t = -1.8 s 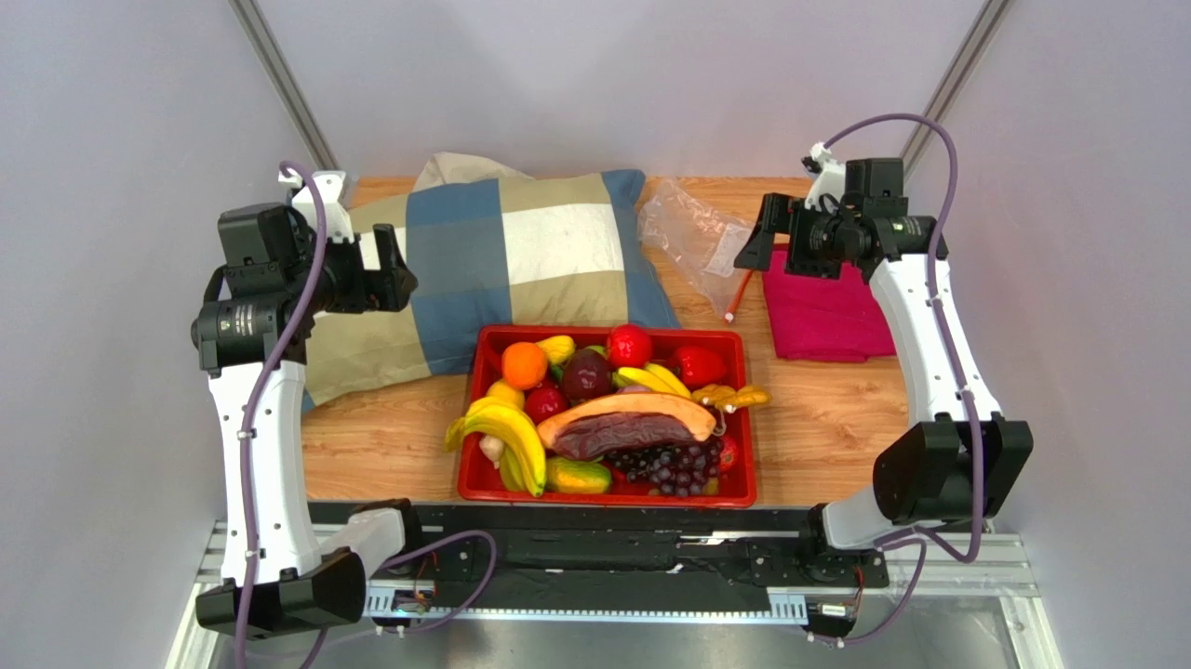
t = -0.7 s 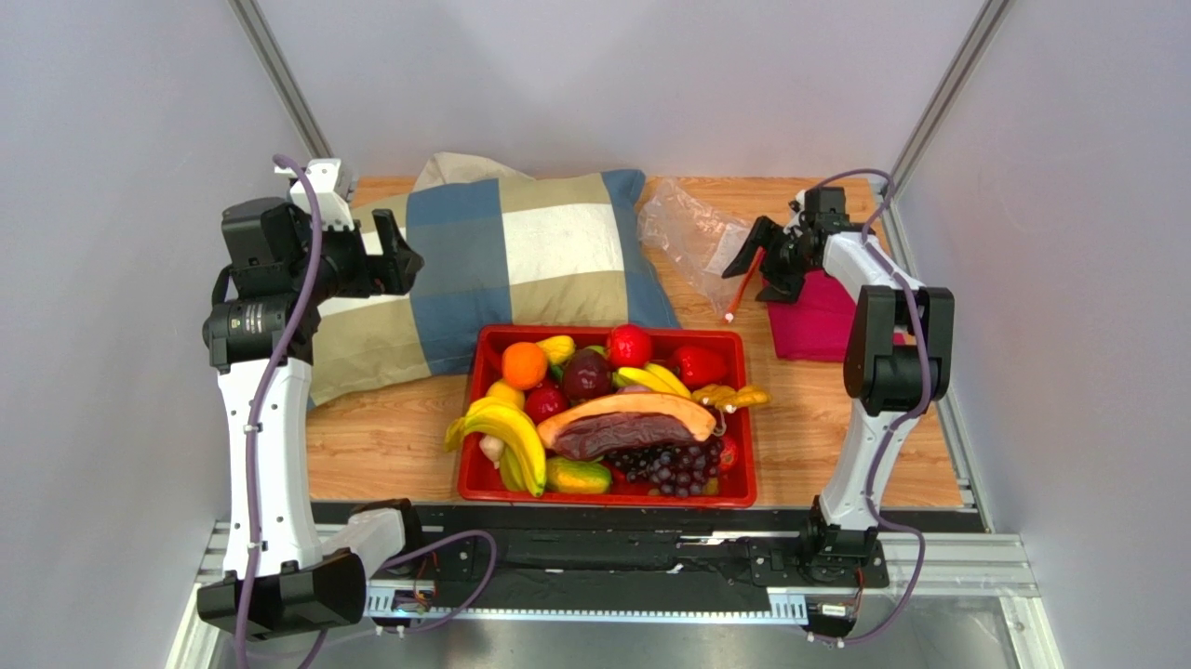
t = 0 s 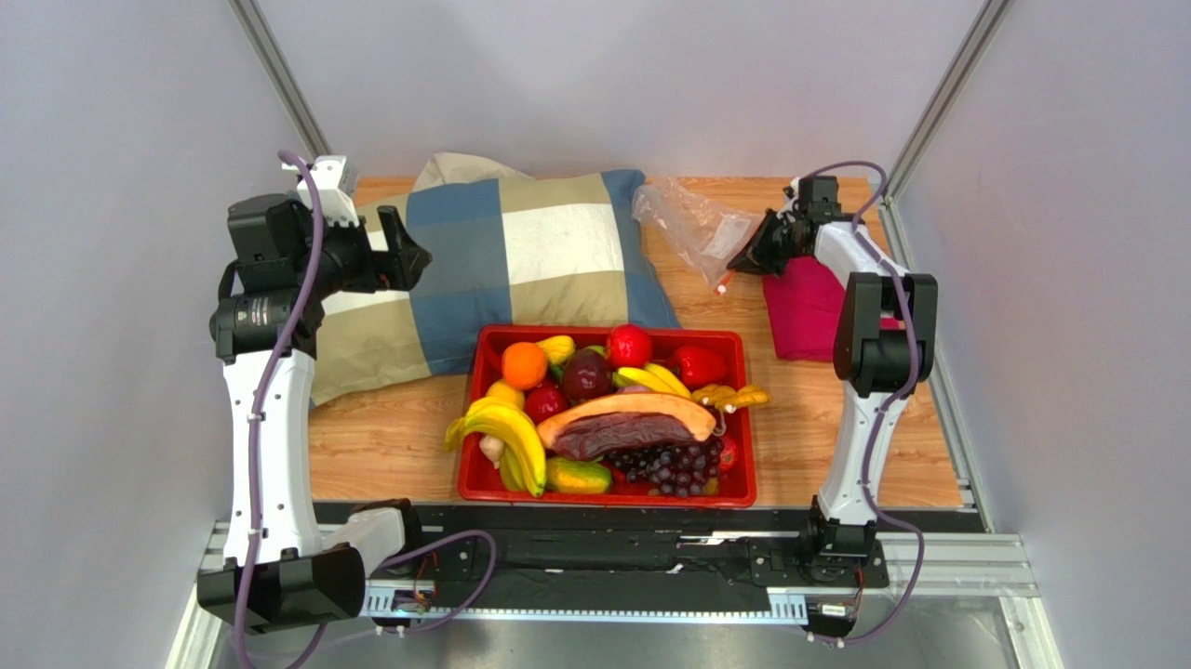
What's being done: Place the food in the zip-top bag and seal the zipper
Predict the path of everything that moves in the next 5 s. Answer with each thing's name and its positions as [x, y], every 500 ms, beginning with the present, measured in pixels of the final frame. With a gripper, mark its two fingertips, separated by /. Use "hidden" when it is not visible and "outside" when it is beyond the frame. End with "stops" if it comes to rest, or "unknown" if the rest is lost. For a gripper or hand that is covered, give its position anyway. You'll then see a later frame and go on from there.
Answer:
clear zip-top bag with orange zipper: [696, 230] [730, 199] [713, 234] [648, 324] [621, 334] [617, 325] [614, 321] [615, 265] [637, 194] [664, 169] [668, 186]
robot's left gripper: [375, 253]/[427, 254] [408, 207]/[456, 226] [498, 122]/[531, 155] [513, 164]/[546, 213] [576, 229]/[596, 283] [591, 258]/[607, 300] [598, 268]/[616, 310] [598, 254]/[598, 254] [602, 162]/[602, 162] [643, 167]/[643, 167] [652, 181]/[652, 181]
robot's right gripper: [731, 266]/[731, 266] [761, 202]/[761, 202] [762, 269]/[762, 269] [735, 292]/[735, 292] [672, 276]/[672, 276] [662, 269]/[662, 269] [657, 268]/[657, 268] [667, 272]/[679, 217] [701, 214]/[762, 176] [667, 181]/[700, 184] [677, 158]/[683, 161]

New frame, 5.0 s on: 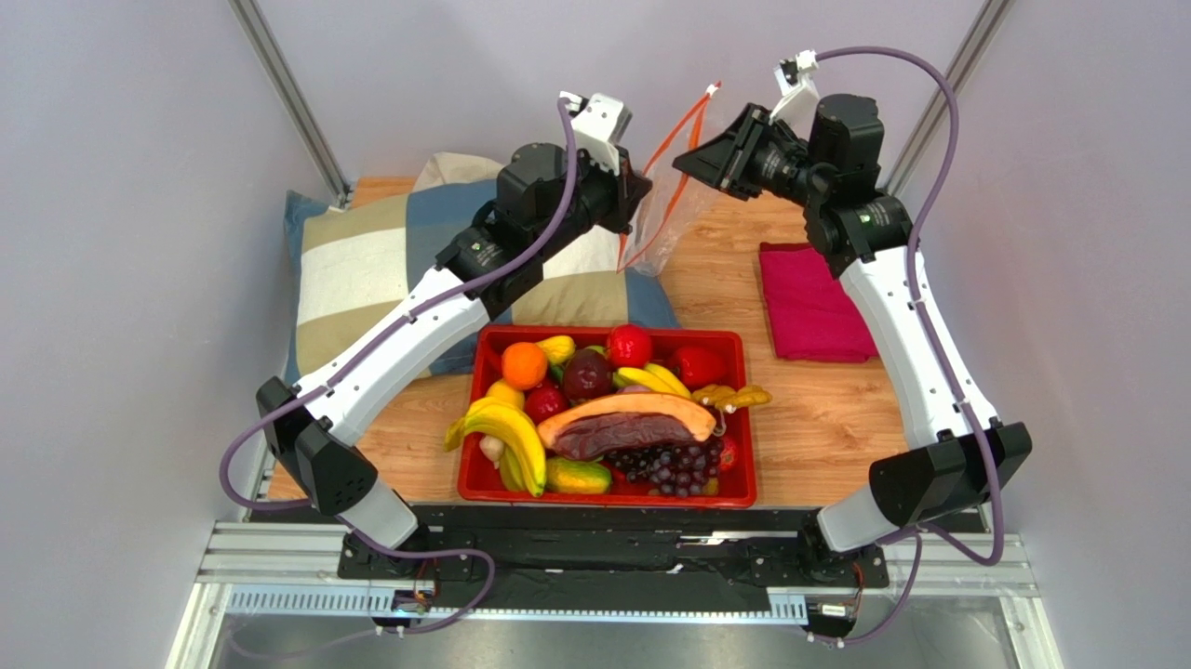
clear zip-top bag with orange zipper: [668, 188] [688, 202] [717, 235] [733, 253] [732, 254] [731, 255] [731, 255] [730, 255] [728, 255] [721, 256] [715, 256]
slab of meat with orange rind: [625, 426] [625, 426] [625, 426] [625, 426] [625, 426] [625, 426] [632, 424] [648, 413] [636, 382] [617, 292] [643, 197]
robot's left gripper: [652, 182]/[652, 182] [638, 199]/[647, 203] [656, 249]/[675, 295] [721, 359]/[705, 417] [713, 388]/[691, 430] [704, 405]/[686, 435] [704, 408]/[697, 419] [719, 390]/[714, 398] [693, 356]/[689, 363] [590, 218]/[593, 222] [599, 121]/[603, 122]
robot's right gripper: [680, 159]/[684, 160] [734, 166]/[734, 166] [736, 208]/[736, 208] [740, 222]/[740, 222] [738, 225]/[738, 225] [738, 226]/[738, 226] [738, 226]/[738, 226] [737, 227]/[737, 227] [736, 226]/[736, 226] [730, 224]/[730, 224] [726, 220]/[726, 220]

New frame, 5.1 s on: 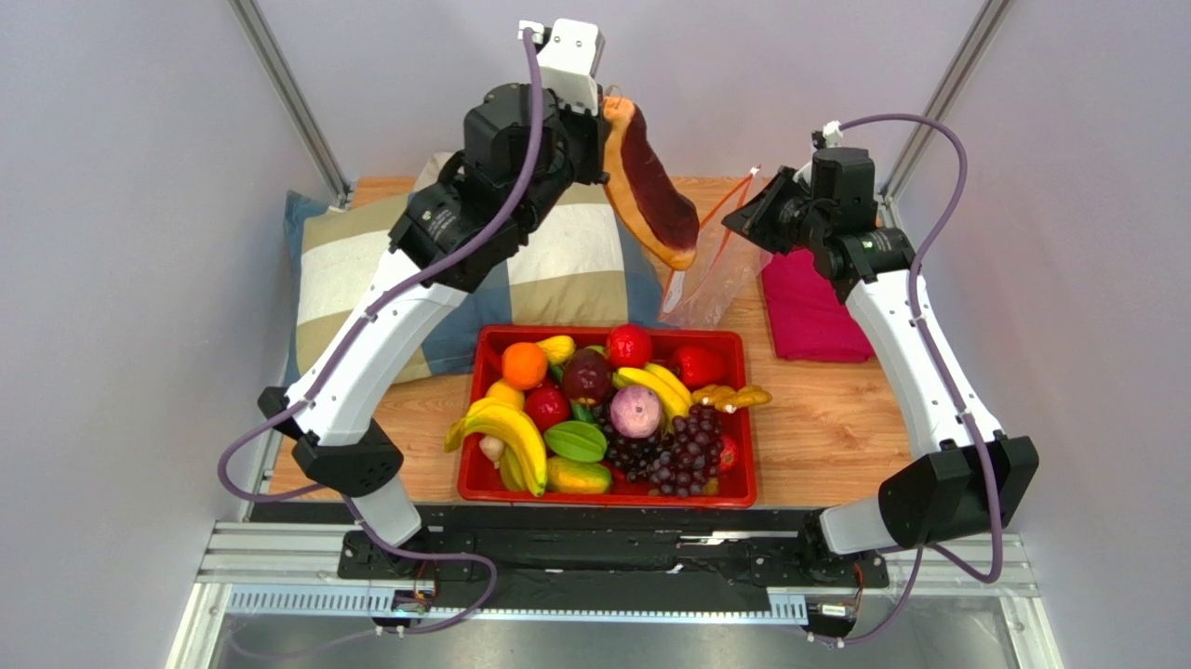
clear zip-top bag with orange zipper: [715, 256] [709, 256] [708, 256] [703, 257] [700, 258] [697, 257] [694, 256] [691, 263] [687, 262] [680, 252] [679, 251]
slab of meat with orange rind: [648, 184] [651, 171] [661, 193] [664, 202] [672, 225] [681, 254] [684, 258] [685, 265] [683, 263] [670, 249] [667, 247]
robot's left gripper: [602, 120]/[605, 121] [607, 114]/[610, 114] [624, 130]/[626, 130] [627, 135]/[628, 136] [649, 173]/[651, 173] [666, 204]/[667, 204] [666, 207]/[666, 207] [666, 223]/[666, 223] [670, 217]/[670, 217] [627, 209]/[668, 231] [620, 210]/[651, 229]
robot's right gripper: [727, 221]/[727, 221] [718, 222]/[718, 222] [717, 223]/[717, 223] [712, 224]/[712, 224] [701, 223]/[701, 223] [695, 220]/[695, 220] [685, 220]/[685, 220] [679, 228]/[679, 228] [669, 223]/[669, 223] [678, 210]/[678, 210] [676, 207]/[676, 207]

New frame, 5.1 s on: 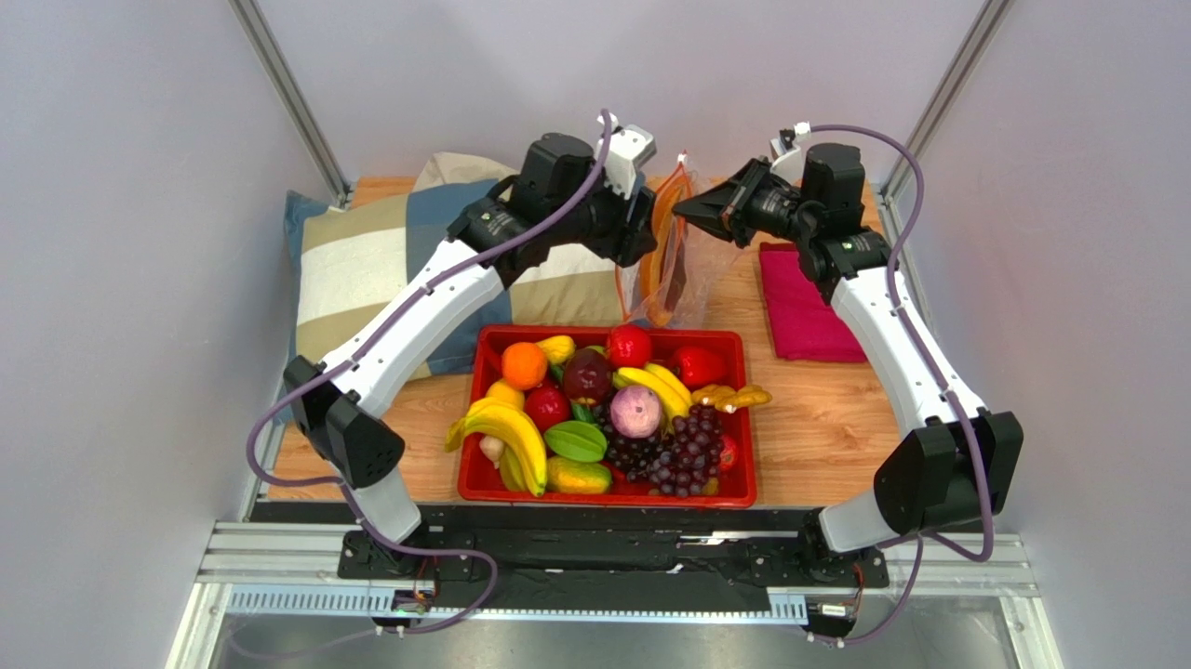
clear zip-top bag with orange zipper: [679, 251] [694, 245] [694, 250] [693, 253] [704, 266] [705, 268] stops
slab of meat with orange rind: [666, 247] [679, 256] [684, 255] [698, 266] [715, 295] [716, 297] [717, 301] stops
robot's left gripper: [627, 225]/[655, 242] [637, 215]/[657, 228] [663, 220]/[663, 220] [635, 207]/[664, 222] [577, 283]/[611, 313] [569, 328]/[586, 373] [573, 349]/[615, 369] [566, 368]/[611, 379] [570, 376]/[608, 384] [591, 295]/[612, 302] [563, 368]/[610, 386]
robot's right gripper: [676, 207]/[676, 207] [697, 199]/[697, 199] [701, 199]/[701, 199] [724, 233]/[724, 233] [722, 243]/[722, 243] [716, 252]/[716, 252] [725, 258]/[725, 258] [729, 266]/[729, 266] stops

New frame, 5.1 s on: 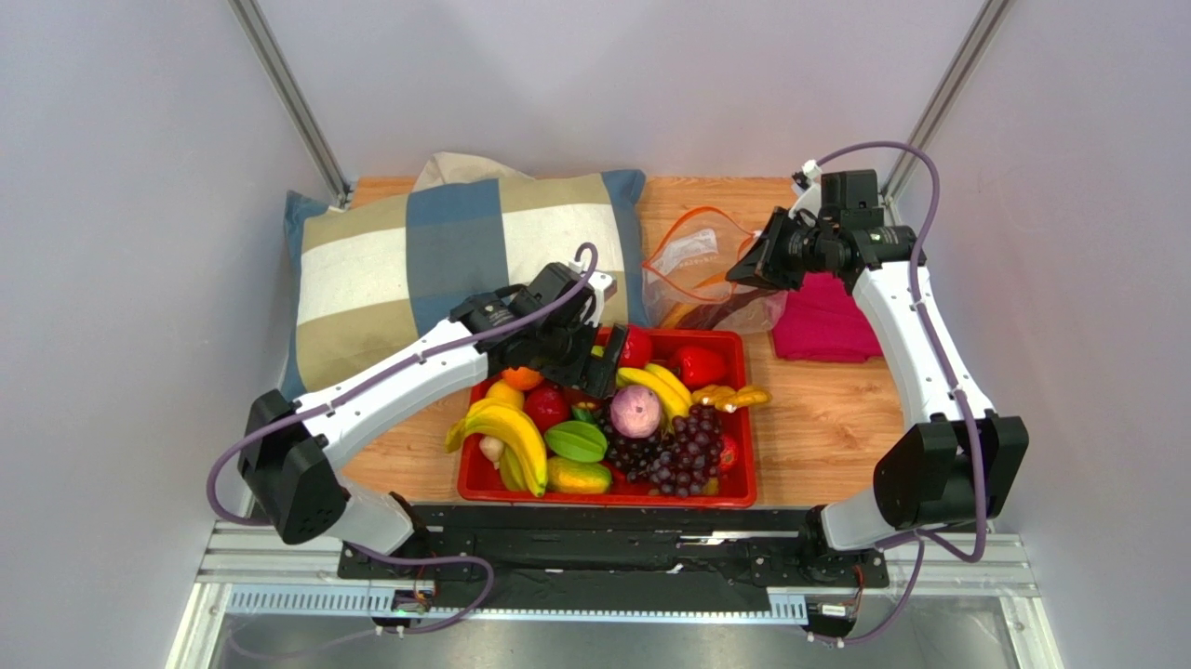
dark red apple: [586, 381] [588, 392] [588, 376] [668, 226] [692, 258] [676, 302] stops
pink-purple onion: [635, 411] [635, 411] [635, 411] [635, 411] [635, 411] [635, 411] [638, 411] [638, 411] [638, 416] [638, 418] [657, 343]
robot's left gripper: [565, 371]/[611, 389] [573, 376]/[616, 390] [574, 363]/[612, 376] [650, 190]/[693, 205] [678, 224]/[727, 243] [632, 281]/[666, 326] [646, 372]/[652, 424] [647, 381]/[649, 433] [642, 390]/[640, 443] [639, 399]/[636, 449] [652, 347]/[655, 398]

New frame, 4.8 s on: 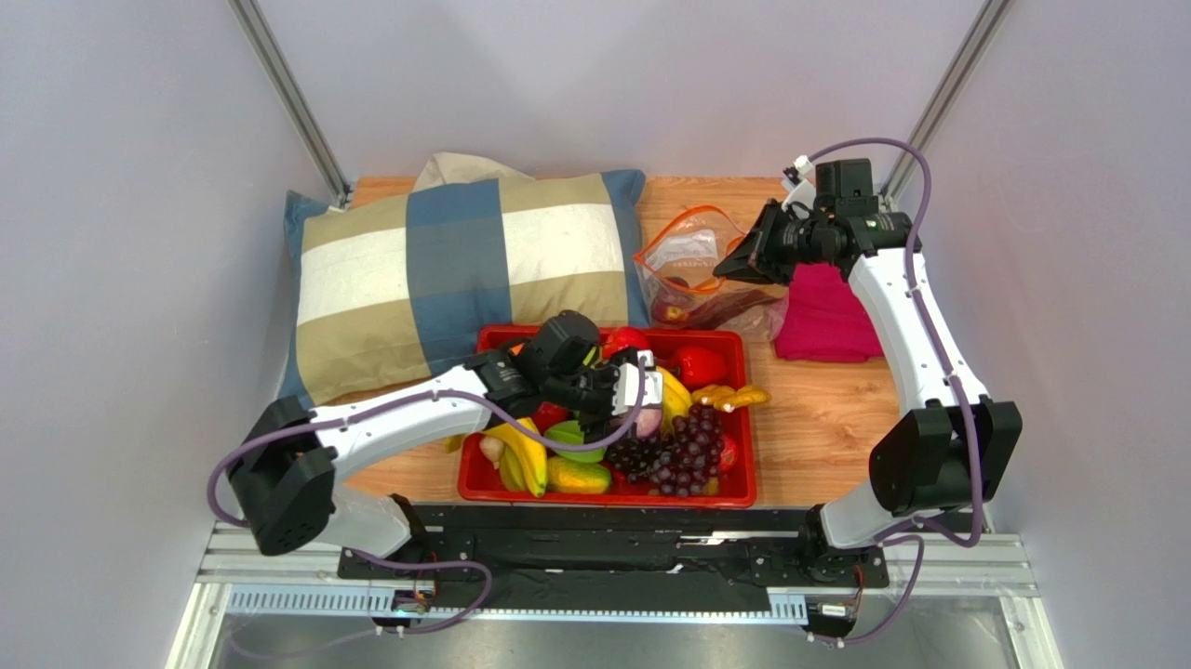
pink-purple onion: [636, 414] [688, 232] [696, 251] [697, 264] [698, 269] stops
yellow-orange ginger root: [729, 398] [729, 398] [729, 398] [729, 398] hidden hidden [741, 331] [705, 227] [701, 252] [701, 269] [689, 305]
robot's left gripper: [639, 394]/[637, 441] [682, 217]/[705, 262] [692, 230]/[725, 260] [683, 251]/[708, 288] [725, 364]/[728, 408] [733, 390]/[734, 405] [730, 332]/[730, 332] [689, 216]/[689, 216] [695, 254]/[695, 254] [697, 262]/[697, 262] [689, 290]/[689, 290]

